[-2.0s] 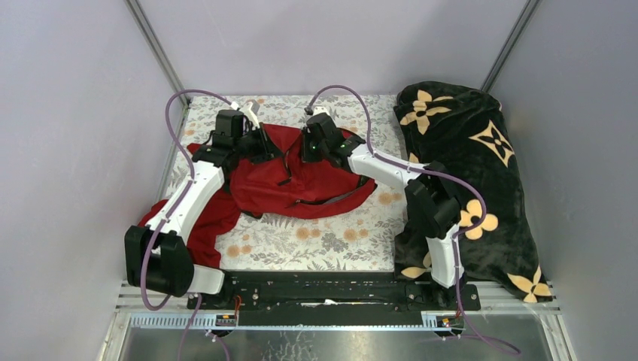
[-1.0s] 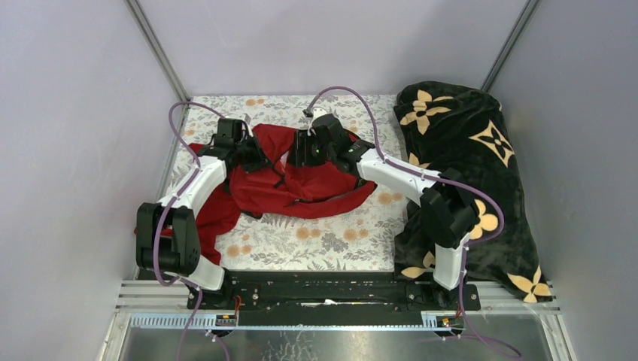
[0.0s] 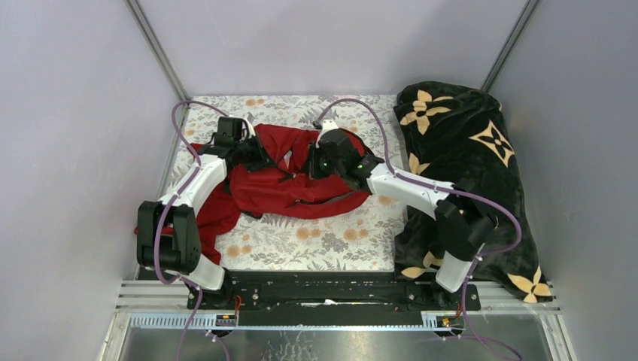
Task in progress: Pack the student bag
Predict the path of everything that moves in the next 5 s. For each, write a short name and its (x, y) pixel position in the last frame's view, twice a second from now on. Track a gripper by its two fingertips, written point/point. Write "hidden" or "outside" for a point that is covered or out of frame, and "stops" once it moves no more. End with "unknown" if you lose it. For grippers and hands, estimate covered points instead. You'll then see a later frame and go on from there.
robot's left gripper: (273, 162)/(273, 162) (287, 161)/(287, 161) (291, 152)/(303, 151) (274, 162)/(292, 169) (285, 187)/(297, 199) (287, 187)/(297, 196) (293, 189)/(293, 189) (294, 183)/(294, 183) (297, 183)/(297, 183) (294, 179)/(294, 179) (296, 175)/(296, 175)
robot's right gripper: (302, 169)/(302, 169) (314, 175)/(314, 175) (309, 170)/(324, 170) (321, 176)/(339, 175) (318, 183)/(337, 181) (318, 183)/(337, 182) (317, 185)/(337, 184) (308, 184)/(328, 183) (301, 184)/(319, 184) (302, 190)/(319, 190) (303, 191)/(306, 191)

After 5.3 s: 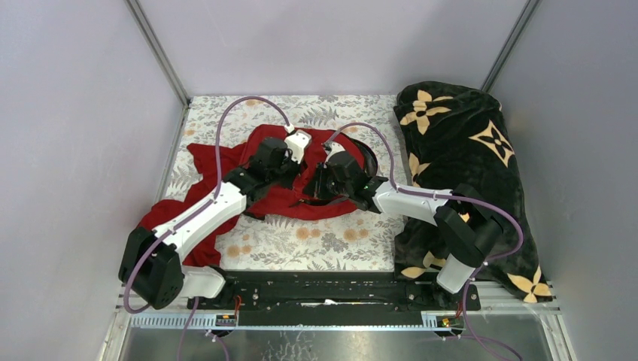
robot's left gripper: (296, 172)/(296, 172) (300, 162)/(300, 162) (297, 159)/(297, 159) (295, 162)/(295, 162) (295, 157)/(295, 157) (292, 163)/(292, 163) (291, 173)/(291, 173) (291, 187)/(291, 187) (291, 190)/(291, 190) (288, 186)/(288, 186) (285, 187)/(285, 187)
robot's right gripper: (304, 191)/(304, 191) (305, 190)/(305, 190) (305, 188)/(305, 188) (304, 187)/(304, 187) (304, 188)/(304, 188) (306, 191)/(314, 191) (291, 162)/(308, 162) (297, 166)/(297, 166) (298, 165)/(311, 167) (304, 147)/(318, 149) (305, 157)/(317, 159)

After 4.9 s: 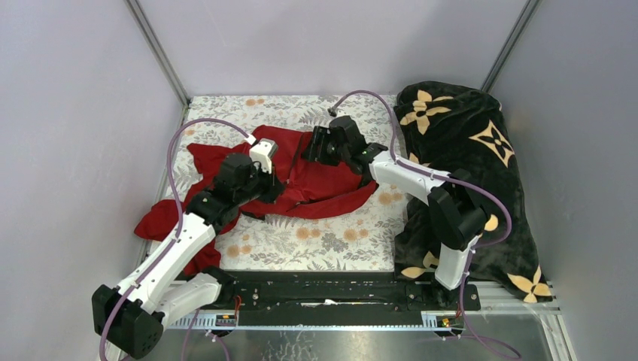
robot's left gripper: (285, 187)/(285, 187) (285, 189)/(285, 189) (285, 191)/(285, 191) (285, 192)/(285, 192) (292, 196)/(292, 197) (279, 155)/(293, 158) (278, 150)/(293, 151) (286, 152)/(291, 152) (306, 154)/(306, 154) (305, 149)/(312, 150) (282, 160)/(290, 161)
robot's right gripper: (302, 155)/(315, 157) (301, 156)/(312, 157) (284, 154)/(300, 154) (298, 161)/(300, 161) (316, 158)/(316, 158) (318, 160)/(318, 160) (318, 160)/(318, 160) (317, 159)/(317, 159) (315, 158)/(315, 158) (311, 163)/(311, 163) (314, 150)/(331, 150)

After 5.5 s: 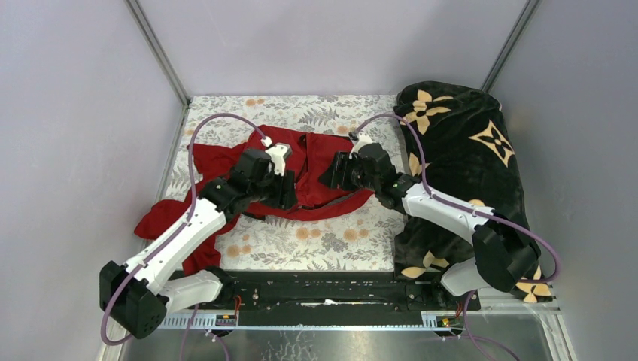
robot's left gripper: (284, 196)/(298, 201) (289, 202)/(295, 203) (292, 199)/(296, 200) (291, 193)/(291, 193) (295, 176)/(295, 176) (296, 166)/(296, 166) (302, 158)/(302, 158) (298, 160)/(298, 160) (302, 154)/(302, 154) (299, 141)/(299, 141) (302, 123)/(302, 123)
robot's right gripper: (319, 179)/(331, 178) (311, 185)/(320, 184) (299, 191)/(309, 189) (300, 192)/(304, 191) (302, 190)/(302, 190) (305, 190)/(305, 190) (309, 185)/(309, 185) (309, 185)/(309, 185) (311, 188)/(311, 188) (313, 192)/(313, 192) (317, 197)/(317, 197)

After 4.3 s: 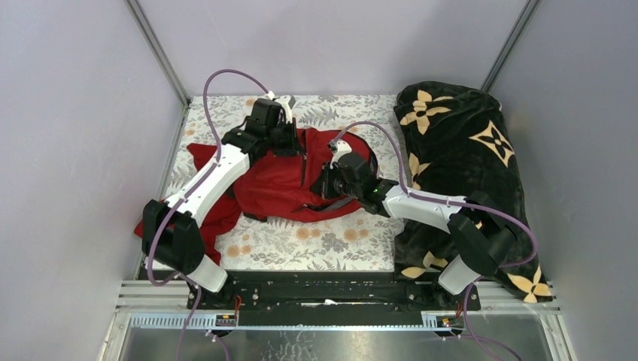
red backpack: (300, 176) (302, 178) (302, 179) (302, 179) (302, 179) (299, 167) stops
robot's left gripper: (300, 149)/(300, 149) (299, 124)/(299, 124) (299, 120)/(302, 120) (273, 136)/(297, 140) (267, 175)/(291, 182) (270, 176)/(294, 182) (294, 178)/(316, 194) (289, 185)/(310, 200) (293, 191)/(304, 199) (291, 174)/(309, 187) (291, 180)/(310, 194)
robot's right gripper: (311, 189)/(311, 189) (316, 198)/(316, 198) (318, 196)/(318, 196) (318, 189)/(331, 187) (367, 200)/(382, 205) (348, 167)/(356, 170) (354, 165)/(365, 171) (328, 192)/(336, 198) (316, 188)/(322, 193) (320, 189)/(325, 192) (325, 191)/(325, 191)

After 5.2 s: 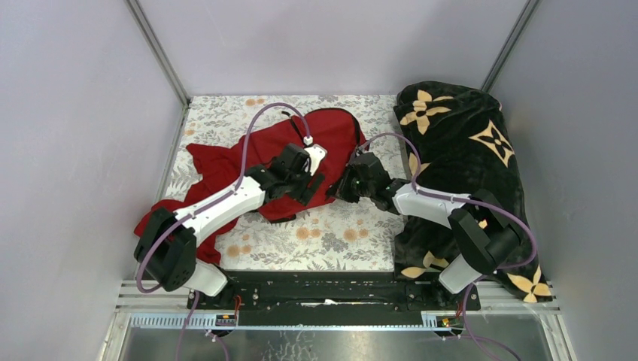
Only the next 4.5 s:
red backpack: (298, 163) (298, 164) (298, 166) (297, 167) (297, 168) (298, 169) (298, 172) (292, 178) (292, 180) (296, 180)
robot's left gripper: (291, 182)/(309, 195) (296, 188)/(296, 188) (287, 190)/(287, 190) (277, 184)/(277, 184) (273, 157)/(300, 169) (326, 176)/(346, 194) (335, 184)/(335, 184) (312, 196)/(312, 196) (301, 201)/(301, 201) (291, 194)/(308, 204)
robot's right gripper: (327, 192)/(327, 192) (329, 194)/(329, 194) (345, 184)/(345, 184) (357, 162)/(357, 162) (365, 172)/(365, 172) (367, 179)/(367, 179) (367, 181)/(367, 181) (354, 170)/(354, 170) (359, 174)/(359, 174) (371, 185)/(371, 185)

